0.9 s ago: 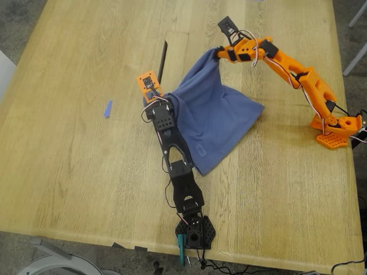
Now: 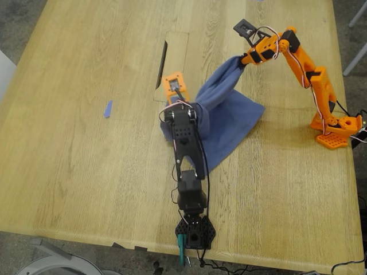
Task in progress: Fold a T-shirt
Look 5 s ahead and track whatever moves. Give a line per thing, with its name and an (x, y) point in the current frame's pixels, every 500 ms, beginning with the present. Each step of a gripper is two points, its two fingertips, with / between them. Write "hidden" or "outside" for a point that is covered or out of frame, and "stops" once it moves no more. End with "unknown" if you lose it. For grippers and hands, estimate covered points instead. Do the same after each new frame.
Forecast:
blue T-shirt: (213, 116) (215, 117) (217, 121) (217, 123) (217, 126) (218, 126) (218, 128) stops
left gripper: (178, 104)/(183, 104) (192, 118)/(196, 118) (204, 131)/(209, 132) (209, 146)/(213, 148) (207, 156)/(215, 157) (194, 154)/(217, 157) (206, 161)/(231, 169) (189, 150)/(220, 153) (200, 132)/(212, 134) (200, 129)/(205, 130) (193, 132)/(198, 131)
right gripper: (241, 64)/(239, 60) (253, 84)/(251, 80) (256, 91)/(255, 87) (257, 98)/(256, 94) (257, 103)/(257, 99) (261, 108)/(261, 103) (267, 123)/(270, 107) (263, 103)/(269, 88) (240, 100)/(241, 93) (227, 109)/(227, 105) (236, 115)/(235, 111)

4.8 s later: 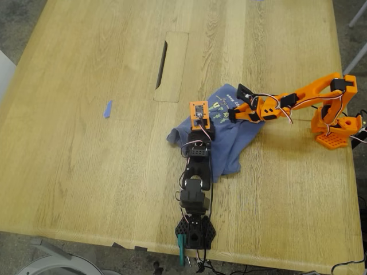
left gripper: (198, 131)/(203, 131) (185, 132)/(190, 132) (186, 127)/(190, 127) (204, 124)/(208, 125) (205, 133)/(209, 133) (190, 134)/(194, 134) (174, 136)/(179, 135) (164, 130)/(169, 128) (147, 178)/(149, 174) (142, 210)/(143, 205) (150, 215)/(150, 210)
right gripper: (229, 116)/(228, 112) (246, 112)/(245, 108) (251, 103)/(251, 99) (235, 100)/(235, 95) (228, 108)/(228, 104) (243, 109)/(243, 105) (259, 111)/(259, 106) (270, 87)/(272, 82) (321, 86)/(321, 82) (350, 88)/(350, 84) (348, 92)/(348, 88)

